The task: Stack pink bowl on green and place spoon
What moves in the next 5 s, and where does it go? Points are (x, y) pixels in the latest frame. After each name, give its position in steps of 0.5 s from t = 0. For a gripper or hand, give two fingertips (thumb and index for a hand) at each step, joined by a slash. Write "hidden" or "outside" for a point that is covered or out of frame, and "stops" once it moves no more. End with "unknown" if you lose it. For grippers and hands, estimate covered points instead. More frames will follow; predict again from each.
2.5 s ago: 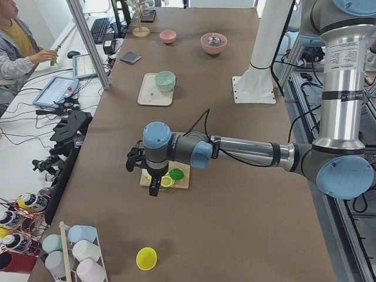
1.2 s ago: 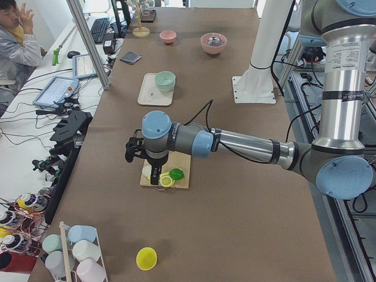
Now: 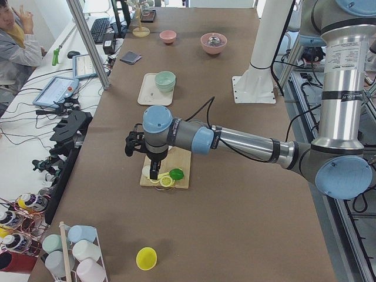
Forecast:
small pink bowl: (168, 36) (168, 36) (168, 36) (169, 37) (171, 37) (164, 44) (156, 51) (152, 58) (153, 65) (156, 69) (160, 72)
hand on the left: (28, 15)/(22, 5) (27, 16)/(24, 10) (26, 18)/(26, 15) (27, 19)/(30, 18) (30, 20)/(34, 20) (35, 28)/(38, 28) (39, 37)/(42, 38) (41, 44)/(44, 46) (39, 48)/(43, 51) stops
robot's left gripper: (155, 177)/(159, 157) (155, 174)/(160, 154) (158, 171)/(162, 152) (157, 170)/(161, 151) (158, 167)/(160, 148) (161, 148)/(159, 132) (162, 146)/(159, 133) (164, 155)/(161, 145) (162, 158)/(160, 150) (161, 157)/(159, 153) (160, 155)/(160, 154)
robot's right gripper: (185, 8)/(185, 3) (181, 13)/(179, 9) (173, 28)/(172, 24) (173, 36)/(172, 32) (173, 37)/(173, 35) (164, 40)/(164, 39) (160, 50)/(160, 50) (157, 56)/(158, 55) (159, 64)/(159, 64) (162, 68)/(162, 67) (166, 71)/(166, 71)

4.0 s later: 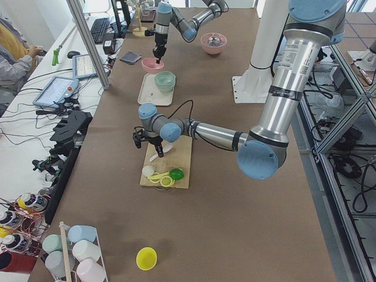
small pink bowl: (153, 65) (156, 69) (160, 72) (162, 74) (164, 76) (164, 77) (164, 77) (164, 77) hidden hidden (164, 77)
white spoon: (162, 152) (161, 152) (161, 152) (159, 141) (155, 126) (154, 112) (158, 99) (161, 86) hidden hidden (163, 80)
hand on the left: (39, 48)/(43, 51) (40, 49)/(44, 52) (41, 50)/(45, 53) (41, 49)/(45, 52) (41, 49)/(45, 52) (41, 48)/(45, 51) (41, 48)/(45, 51) (41, 48)/(45, 51) (40, 50)/(44, 53) (35, 44)/(38, 45) (26, 27)/(25, 23)
robot's left gripper: (162, 158)/(160, 150) (161, 157)/(159, 153) (160, 155)/(160, 154) (159, 154)/(159, 153) (155, 140)/(155, 139) (154, 107)/(154, 106) (157, 77)/(157, 76) (161, 76)/(158, 70) (166, 86)/(162, 75) (166, 109)/(164, 95) (163, 150)/(166, 134)
robot's right gripper: (159, 64)/(159, 64) (162, 68)/(162, 67) (166, 71)/(166, 71) (167, 70)/(169, 69) (165, 65)/(171, 63) (164, 42)/(170, 40) (170, 31)/(173, 29) (173, 30)/(176, 27) (173, 29)/(175, 26) (174, 20)/(174, 17) (177, 12)/(175, 8)

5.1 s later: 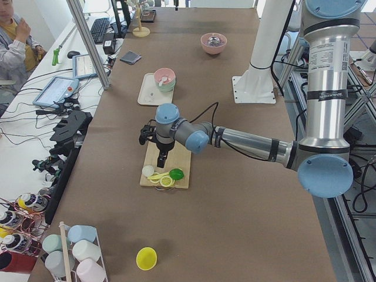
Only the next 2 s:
hand on the left: (23, 23)/(22, 18) (33, 35)/(34, 33) (43, 47)/(46, 48) (52, 54)/(55, 57) (56, 56)/(59, 59)
robot's left gripper: (162, 159)/(167, 143) (162, 187)/(168, 169) (159, 189)/(165, 170) stops

